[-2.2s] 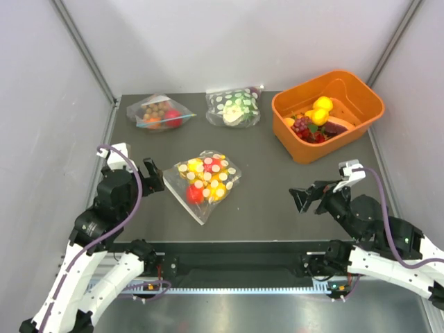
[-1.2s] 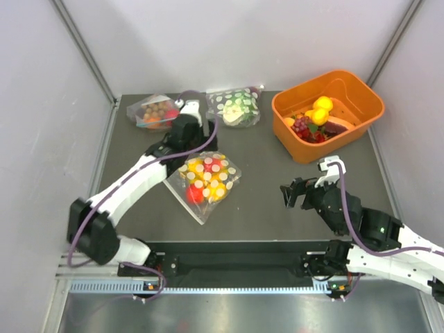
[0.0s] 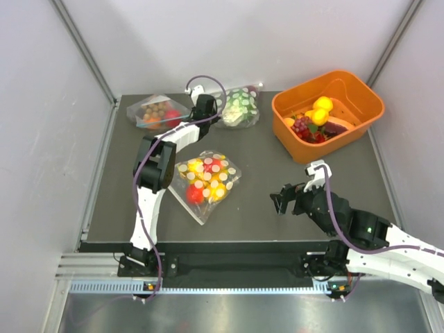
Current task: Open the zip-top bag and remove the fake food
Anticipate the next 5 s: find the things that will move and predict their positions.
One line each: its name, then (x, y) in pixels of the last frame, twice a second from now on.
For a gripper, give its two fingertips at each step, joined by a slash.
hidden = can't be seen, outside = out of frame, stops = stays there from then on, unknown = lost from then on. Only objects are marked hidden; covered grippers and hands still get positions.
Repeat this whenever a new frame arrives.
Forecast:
polka-dot zip bag for vegetables: (234, 106) (235, 111) (246, 139) (249, 195) (233, 215) (230, 213) (223, 211) (217, 201) (226, 183) (243, 174) (251, 175)
polka-dot zip bag of red and yellow fruit: (203, 183) (203, 183) (203, 183) (203, 183) (203, 183) (202, 182) (200, 178) (198, 170) (199, 163) (202, 160) (205, 161)
fake purple onion: (251, 91) (249, 98) hidden (271, 217) (256, 232) (253, 230) (244, 228) (234, 219) (238, 202) (244, 188) (243, 183)
fake green lettuce: (237, 110) (235, 117) (237, 148) (237, 203) (224, 224) (221, 223) (214, 218) (208, 207) (217, 191) (235, 182) (244, 184)
robot's left gripper: (213, 115)/(213, 114) (220, 102)/(220, 102) (262, 110)/(262, 110) (232, 183)/(232, 183) (211, 188)/(211, 188) (204, 186)/(204, 186) (202, 186)/(202, 186) (195, 164)/(204, 164) (202, 166)/(221, 177) (216, 187)/(234, 203) (221, 182)/(242, 198)
robot's right gripper: (271, 194)/(295, 186) (270, 197)/(293, 190) (273, 197)/(296, 190) (288, 187)/(310, 180) (262, 213)/(283, 206) (255, 216)/(275, 211) (246, 214)/(256, 211) (236, 202)/(236, 202) (243, 180)/(243, 180) (252, 163)/(252, 163) (254, 161)/(254, 161)

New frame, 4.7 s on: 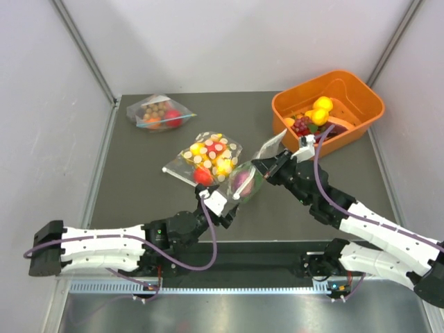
polka-dot zip bag for vegetables: (250, 175) (251, 175) (252, 186) (239, 205) (247, 215) (253, 225) stops
fake purple onion: (243, 183) (243, 183) (245, 186) (241, 196) (248, 208) (257, 216) stops
fake green lettuce: (243, 183) (245, 185) (245, 196) (234, 214) (239, 222) (244, 230) stops
robot's left gripper: (219, 186)/(238, 202) (221, 179)/(242, 195) (235, 189)/(235, 189) (231, 193)/(231, 193) (234, 206)/(234, 206) (243, 207)/(243, 207) (240, 205)/(240, 205) (240, 206)/(240, 206) (239, 206)/(239, 206) (239, 206)/(239, 206) (235, 199)/(237, 210)
robot's right gripper: (253, 161)/(253, 161) (255, 161)/(255, 161) (258, 170)/(258, 170) (267, 174)/(275, 175) (266, 185)/(278, 177) (252, 189)/(262, 173) (249, 202)/(255, 184) (244, 204)/(249, 189) (239, 204)/(243, 190) (238, 201)/(240, 193) (240, 195)/(240, 195)

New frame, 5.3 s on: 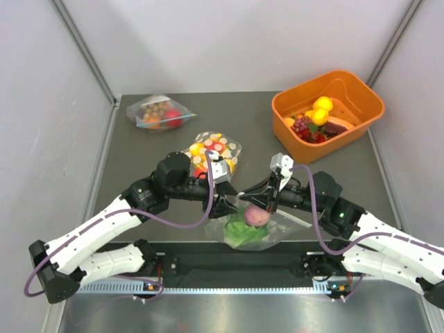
polka-dot zip bag for vegetables: (253, 226) (253, 226) (252, 227) (246, 224) (239, 214) (233, 198) (226, 194) (231, 196) (232, 198) (232, 199) (229, 200)
fake purple onion: (257, 215) (257, 216) (256, 217) (250, 213) (240, 202) (230, 186) (225, 181) (230, 187) (234, 190) (235, 192) (234, 195)
fake green lettuce: (245, 230) (245, 230) (243, 229) (236, 223) (227, 211) (221, 200) (216, 197) (220, 201) stops
robot's left gripper: (237, 194)/(240, 210) (241, 185)/(245, 203) (246, 202)/(246, 202) (242, 194)/(242, 194) (229, 178)/(229, 178) (215, 165)/(215, 165) (208, 160)/(208, 160) (218, 170)/(218, 170) (221, 174)/(221, 174) stops
robot's right gripper: (240, 195)/(240, 194) (240, 197)/(240, 196) (242, 193)/(242, 193) (243, 197)/(243, 197) (250, 203)/(250, 202) (259, 204)/(260, 203) (268, 205)/(268, 204) (267, 206)/(275, 196) (260, 189)/(266, 183) (249, 190)/(255, 184) (239, 197)/(244, 189)

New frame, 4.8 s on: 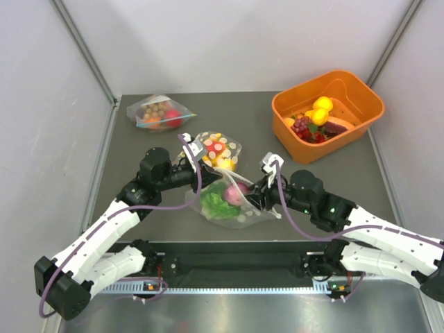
polka-dot zip bag for vegetables: (230, 200) (225, 200) (220, 198) (218, 197) (223, 197) (235, 204) (235, 202) (230, 204) (228, 205) stops
fake purple onion: (236, 194) (231, 196) (230, 194) (232, 192) (245, 190) (261, 188) (262, 186) (254, 185) (253, 186) (254, 189) (258, 187)
fake green lettuce: (220, 203) (215, 203) (211, 201) (210, 201) (222, 206) (243, 215) (242, 213) (235, 213) (233, 214) stops
robot's left gripper: (222, 175)/(222, 175) (223, 175)/(223, 175) (224, 177)/(224, 177) (224, 178)/(224, 178) (223, 175)/(223, 175) (225, 177)/(225, 177) (226, 178)/(226, 178) (227, 179)/(227, 179) (228, 181)/(228, 181) stops
robot's right gripper: (242, 195)/(247, 189) (232, 202)/(241, 188) (225, 205)/(238, 187) (225, 197)/(235, 187) (239, 197)/(251, 186) (255, 194)/(268, 184) (250, 189)/(264, 183) (241, 187)/(258, 182) (243, 185)/(260, 182) (243, 188)/(261, 186) (243, 188)/(258, 187)

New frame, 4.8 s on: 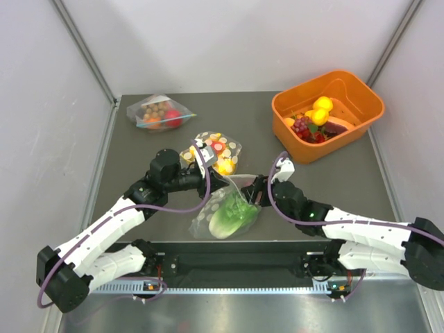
fake purple onion: (254, 189) (264, 185) (279, 180) (341, 159) (361, 114) (346, 104) (340, 117) (345, 121) stops
robot's right gripper: (244, 188)/(259, 187) (250, 185)/(265, 184) (274, 175)/(289, 175) (344, 152)/(362, 156) (343, 111)/(370, 116) (345, 85)/(363, 90) (323, 102)/(344, 107) (281, 140)/(301, 136) (279, 179)/(290, 177) (263, 179)/(274, 177) (249, 185)/(259, 182)

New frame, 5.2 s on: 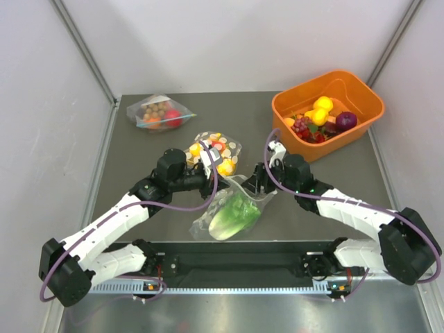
polka-dot zip bag for vegetables: (231, 209) (231, 212) (227, 214) (222, 218) (224, 216) (243, 207) (250, 203) (248, 197) (247, 200) (249, 204) (243, 208)
fake green lettuce: (234, 218) (232, 221) (228, 225) (221, 228) (221, 222) (239, 208) (245, 203) (244, 199) (246, 198) (248, 204) (242, 208)
robot's left gripper: (230, 185)/(230, 185) (230, 186)/(230, 186) (231, 187)/(231, 187) (232, 189)/(232, 189) (232, 190)/(232, 190) (233, 189)/(234, 192) (229, 180)/(239, 198) (240, 187)/(251, 205) (237, 189)/(237, 189) (240, 195)/(240, 195) (241, 197)/(241, 197)
robot's right gripper: (242, 184)/(252, 181) (239, 197)/(248, 192) (233, 212)/(244, 203) (228, 220)/(236, 214) (237, 215)/(237, 215) (251, 201)/(251, 201) (259, 198)/(259, 198) (255, 193)/(255, 193) (262, 191)/(263, 191) (272, 182)/(286, 180) (244, 204)/(255, 195)

